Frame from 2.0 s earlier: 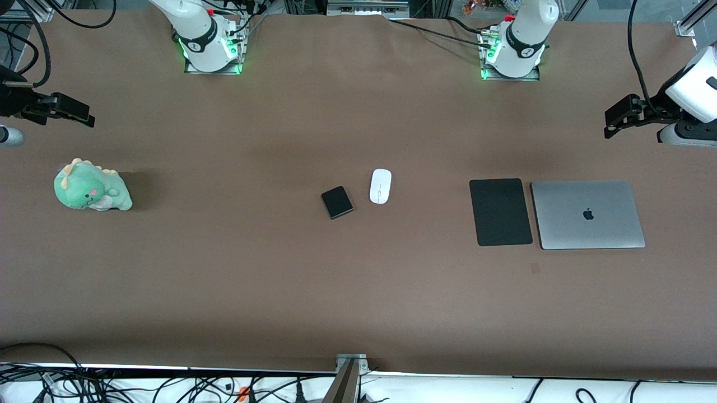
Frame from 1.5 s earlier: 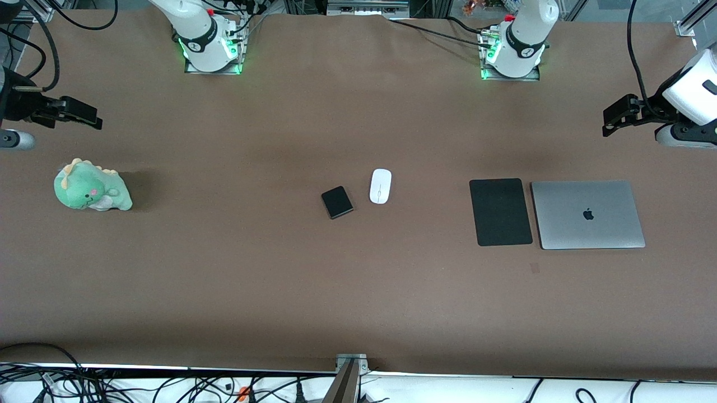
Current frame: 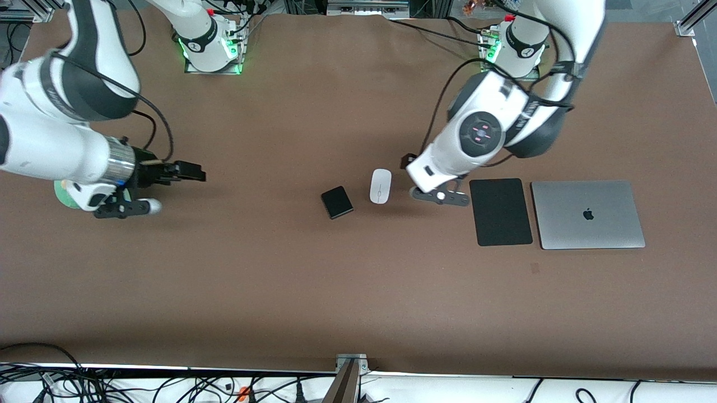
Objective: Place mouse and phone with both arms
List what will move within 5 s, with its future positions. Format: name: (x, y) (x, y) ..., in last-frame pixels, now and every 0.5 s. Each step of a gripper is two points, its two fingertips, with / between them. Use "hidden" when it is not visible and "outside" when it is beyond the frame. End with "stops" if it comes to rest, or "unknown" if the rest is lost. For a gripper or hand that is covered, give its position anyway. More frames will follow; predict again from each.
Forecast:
white computer mouse: (381, 186) (381, 186) (381, 186) (381, 186) (397, 190) hidden hidden hidden (505, 213) stops
robot's left gripper: (410, 170)/(443, 176) (373, 178)/(402, 183) (364, 181)/(392, 186) (366, 183)/(392, 188) (377, 187)/(395, 190) (449, 191)/(470, 188) (493, 211)/(513, 211) (493, 213)/(514, 213) (500, 209)/(533, 209) (539, 184)/(580, 187) (605, 143)/(652, 150)
robot's right gripper: (170, 181)/(203, 178) (197, 185)/(230, 186) (228, 186)/(259, 193) (242, 187)/(273, 197) (244, 188)/(274, 198) (263, 186)/(293, 197) (310, 192)/(341, 194) (321, 207)/(350, 197) (330, 218)/(356, 205) stops

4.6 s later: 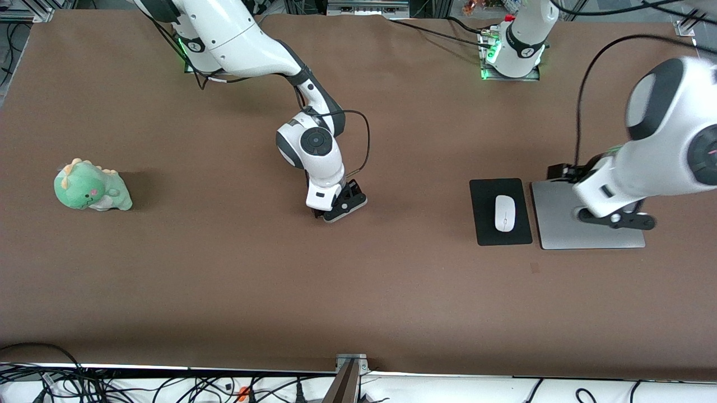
small black phone: (337, 203) (335, 203) (312, 206) (248, 220) (186, 221) (152, 212) (154, 206) (158, 206) stops
robot's left gripper: (555, 176)/(597, 181) (614, 141)/(663, 146) (608, 134)/(656, 139) stops
robot's right gripper: (326, 217)/(351, 204) (327, 216)/(349, 205) (307, 217)/(329, 206) (246, 237)/(269, 225) (169, 229)/(194, 225) (134, 223)/(159, 222) (140, 214)/(165, 214) (144, 213)/(168, 214) (144, 214)/(172, 216) (146, 214)/(175, 214) (125, 189)/(155, 188)

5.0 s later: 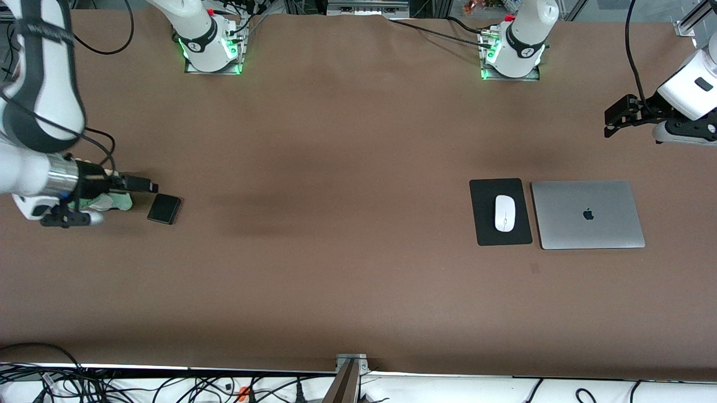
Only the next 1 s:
robot's right gripper: (127, 191)/(156, 190) (53, 137)/(93, 136) (30, 111)/(77, 111)

